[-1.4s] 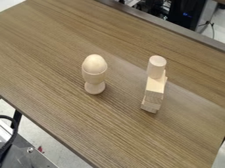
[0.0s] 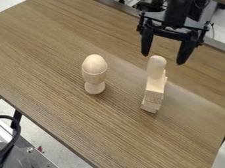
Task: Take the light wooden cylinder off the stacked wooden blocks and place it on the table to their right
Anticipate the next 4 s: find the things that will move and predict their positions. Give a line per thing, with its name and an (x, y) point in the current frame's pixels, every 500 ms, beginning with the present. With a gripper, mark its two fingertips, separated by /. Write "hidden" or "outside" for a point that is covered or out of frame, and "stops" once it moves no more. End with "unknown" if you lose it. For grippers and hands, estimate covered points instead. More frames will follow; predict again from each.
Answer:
light wooden cylinder: (156, 67) (156, 67) (156, 67) (160, 67) (174, 67) (202, 71) (203, 94) (207, 100) (210, 99)
black robot gripper: (145, 55)/(179, 64) (145, 62)/(178, 70) (144, 64)/(177, 72) (149, 67)/(173, 73) (163, 67)/(184, 73) (192, 70)/(213, 77) (193, 91)/(212, 101) (195, 98)/(215, 108) (194, 97)/(218, 109)

